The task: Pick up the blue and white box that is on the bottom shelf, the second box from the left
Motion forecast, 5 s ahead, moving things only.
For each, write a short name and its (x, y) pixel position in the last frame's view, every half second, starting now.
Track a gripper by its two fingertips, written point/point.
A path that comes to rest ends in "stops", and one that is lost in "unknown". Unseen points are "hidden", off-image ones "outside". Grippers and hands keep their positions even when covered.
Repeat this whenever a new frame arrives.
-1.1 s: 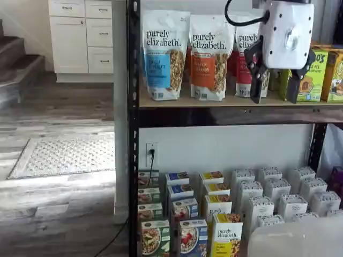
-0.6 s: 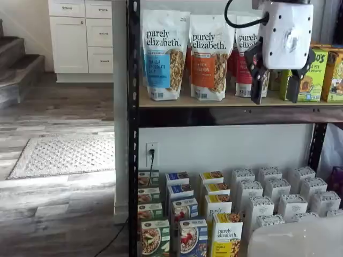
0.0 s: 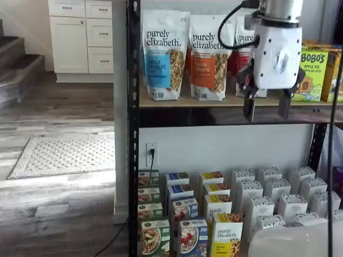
white two-finger gripper with black fingers: (249, 120)/(284, 119) (238, 137)/(273, 134) (232, 151)/(265, 148) (225, 169)/(256, 167) (218, 183)/(248, 181) (209, 193)/(238, 191) (203, 200)/(231, 199) (198, 207)/(225, 205) (193, 215)/(219, 213) (188, 222)/(214, 221) (185, 227)/(210, 225)

